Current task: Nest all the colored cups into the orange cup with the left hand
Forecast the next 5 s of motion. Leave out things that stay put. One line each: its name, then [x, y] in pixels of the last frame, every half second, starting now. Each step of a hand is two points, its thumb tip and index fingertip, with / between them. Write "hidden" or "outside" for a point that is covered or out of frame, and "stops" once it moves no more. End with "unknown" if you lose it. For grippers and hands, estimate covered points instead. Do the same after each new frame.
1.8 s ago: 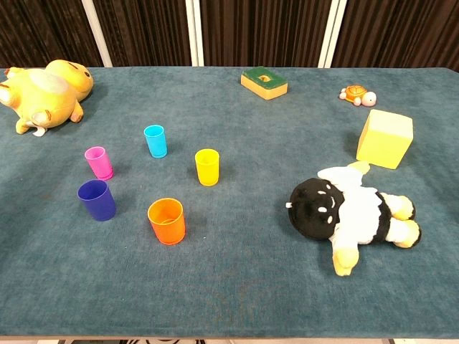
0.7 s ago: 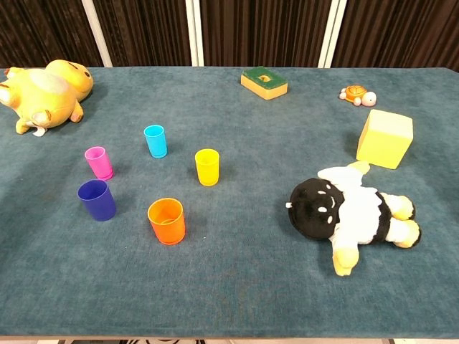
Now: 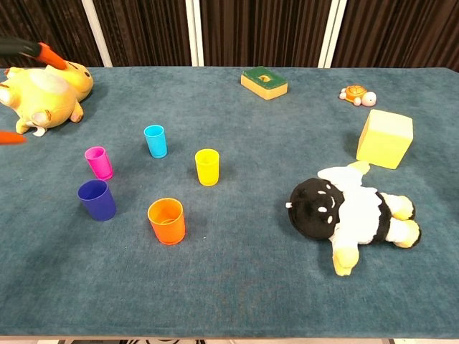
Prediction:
dark blue cup: [98, 200] [98, 200] [98, 200] [97, 200] [95, 201] [97, 188] [127, 163] [141, 172] [151, 184] [157, 194] [165, 215]
left robot hand: [24, 139]/[65, 67] [42, 178]/[93, 117] [58, 208]/[113, 159] [68, 213]/[113, 177] [77, 209]/[105, 187] [81, 194]/[107, 172] [107, 170]/[137, 145] [122, 179]/[152, 155] [133, 190]/[163, 167] [140, 198]/[171, 174] [143, 200]/[196, 154]

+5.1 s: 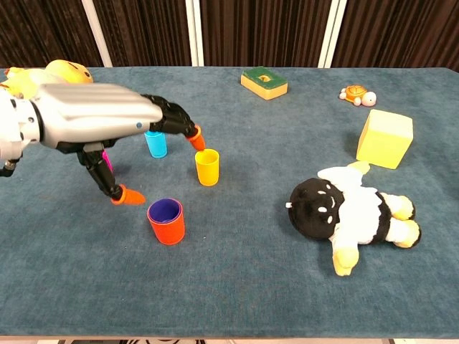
yellow cup: [207, 167] [207, 167] [207, 167] [207, 167] [208, 167] [210, 158] [196, 148] [163, 169] [150, 194] [160, 199] [166, 215]
left robot hand: [143, 200]/[202, 149] [146, 155]/[189, 104] [177, 158]/[216, 114] [199, 168]/[226, 140] [201, 170]/[222, 150] [203, 162]/[221, 145] [188, 152]/[210, 133] [151, 173]/[178, 153] [137, 199]/[165, 180] [147, 205]/[176, 185] [148, 205]/[205, 161]

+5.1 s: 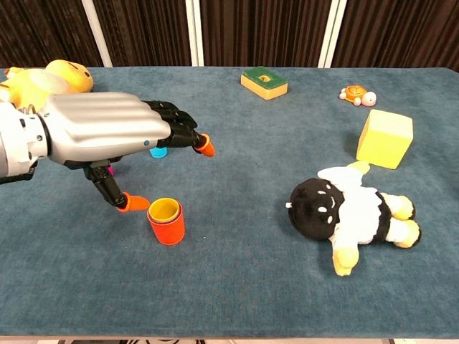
light blue cup: [156, 141] [156, 141] [156, 141] [156, 141] [155, 141] [155, 139] [160, 132] [159, 139] [160, 172] [162, 191] [166, 213]
left robot hand: [148, 205]/[212, 155] [147, 146]/[190, 101] [147, 129]/[176, 93] [144, 142]/[164, 115] [147, 147]/[161, 127] [150, 145]/[162, 129] [155, 137]/[167, 121] [150, 145]/[169, 128] [149, 179]/[174, 161] [150, 198]/[175, 180] [146, 202]/[187, 175]

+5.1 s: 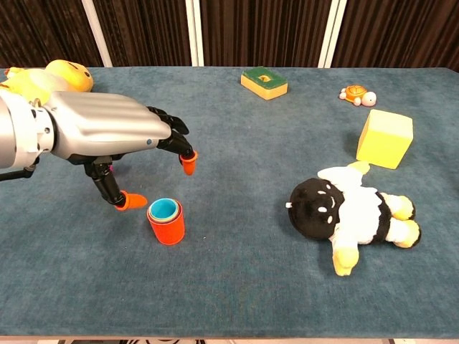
pink cup: [99, 163] [99, 163] [99, 163] [99, 163] [101, 162] [105, 160] [115, 151] [143, 146] [162, 169] [163, 186] [165, 206]
left robot hand: [146, 202]/[189, 173] [136, 186]/[190, 142] [80, 162]/[118, 123] [83, 162]/[106, 135] [91, 163]/[106, 147] [96, 161]/[110, 146] [105, 152]/[119, 135] [131, 147]/[147, 128] [149, 169]/[169, 150] [151, 187]/[170, 168] [144, 196]/[187, 154]

